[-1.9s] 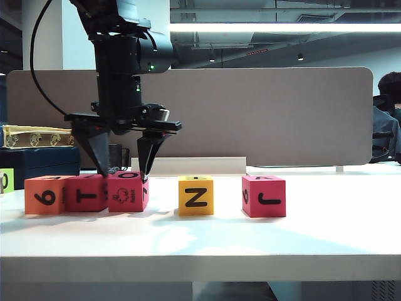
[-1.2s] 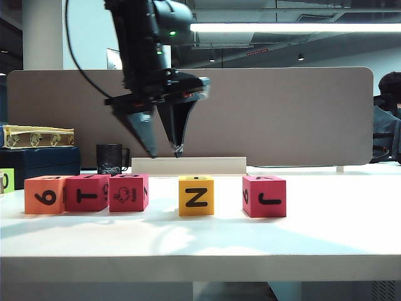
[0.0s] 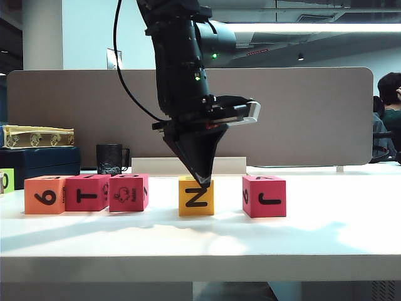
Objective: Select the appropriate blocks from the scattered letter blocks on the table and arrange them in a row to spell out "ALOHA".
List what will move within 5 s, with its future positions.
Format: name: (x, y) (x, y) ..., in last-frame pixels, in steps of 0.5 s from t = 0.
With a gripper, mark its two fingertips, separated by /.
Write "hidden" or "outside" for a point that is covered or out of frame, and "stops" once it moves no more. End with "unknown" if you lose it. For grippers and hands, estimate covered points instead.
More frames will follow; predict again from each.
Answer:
yellow letter block: (196, 196) (196, 196) (195, 191) (194, 187) (200, 191) (200, 191) (200, 191) (200, 191) (204, 191) (196, 190) (185, 189)
robot's left gripper: (207, 187)/(208, 188) (218, 193)/(220, 193) (212, 186)/(213, 186) (220, 181)/(221, 181) (224, 168)/(227, 169) (201, 144)/(234, 148) (179, 162)/(215, 166) (187, 172)/(225, 172) (194, 182)/(220, 182) (183, 181)/(209, 184) (166, 181)/(191, 186)

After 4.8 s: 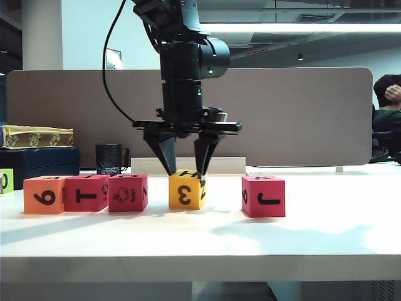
pink block with rabbit picture: (128, 193) (128, 193) (119, 193) stops
yellow letter block: (187, 189) (179, 189) (177, 190) (177, 190) (178, 190) (179, 190) (179, 190) (179, 190) (175, 190) (169, 188) (168, 187)
robot's left gripper: (172, 181)/(197, 185) (162, 181)/(187, 186) (144, 185)/(182, 195) (152, 164)/(189, 173) (119, 91)/(146, 94) (113, 25)/(114, 25) (124, 15)/(125, 15) stops
robot's right gripper: outside outside outside outside (266, 24)/(267, 24) (219, 121)/(220, 121) (204, 163)/(205, 163) (203, 186)/(204, 186) (193, 193)/(194, 193) (189, 177)/(190, 177) (192, 159)/(203, 158)

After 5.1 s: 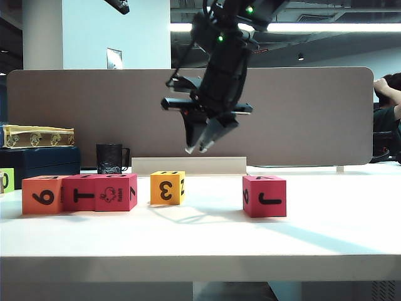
yellow letter block: (168, 187) (168, 187) (168, 187) (167, 188) (162, 189) (155, 191) (150, 192) stops
robot's left gripper: (125, 14)/(126, 13) (122, 15)/(123, 15) (122, 15)/(123, 15) (122, 15)/(123, 14) (116, 5)/(117, 4) (115, 5)/(116, 4) (115, 5)/(116, 4) (115, 5)/(116, 4) (106, 10)/(107, 9) (106, 9)/(107, 9) (111, 6)/(112, 6)
robot's right gripper: (189, 152)/(201, 152) (184, 146)/(185, 146) (181, 163)/(181, 163) (178, 169)/(179, 169) (172, 172)/(173, 172) (164, 175)/(164, 175) (157, 176)/(158, 176) (157, 162)/(158, 162) (226, 135)/(227, 135) (270, 122)/(283, 123) (256, 132)/(287, 138)

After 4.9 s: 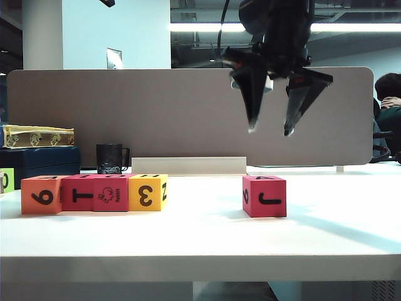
pink block marked J: (264, 196) (264, 196) (264, 196) (264, 196) (250, 195) (207, 190) (193, 187) (190, 188) (191, 189) (194, 191) (194, 191)
robot's right gripper: (253, 127)/(285, 133) (254, 152)/(288, 157) (241, 170)/(292, 176) (237, 183)/(282, 188) (244, 186)/(272, 189) (191, 177)/(218, 182) (177, 174)/(203, 180) (172, 175)/(207, 182) (167, 169)/(203, 178) (169, 165)/(211, 174) (219, 150)/(221, 150)

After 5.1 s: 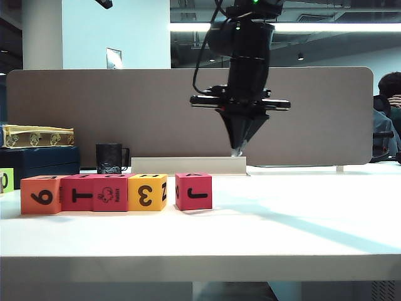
pink block marked J: (194, 191) (194, 191) (190, 191) (178, 192) (175, 193) stops
robot's left gripper: (109, 8)/(110, 8) outside outside outside (90, 0)/outside (9, 28)/(10, 27) outside outside outside outside outside
robot's right gripper: (231, 155)/(234, 155) (233, 178)/(233, 178) (212, 182)/(213, 182) (195, 186)/(196, 186) (220, 167)/(221, 167) (220, 63)/(221, 63) (235, 50)/(236, 50) (273, 47)/(274, 47) (375, 117)/(376, 117) stops

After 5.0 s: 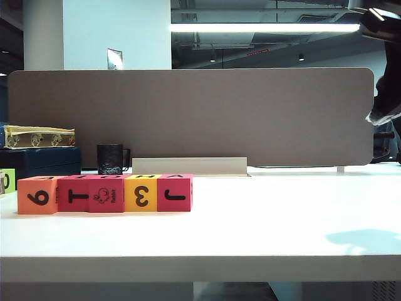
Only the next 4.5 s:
robot's right gripper: (375, 118)/(376, 118) (375, 118)/(376, 118) (375, 117)/(376, 118) (375, 117)/(376, 117) (375, 117)/(376, 118) outside outside outside stops

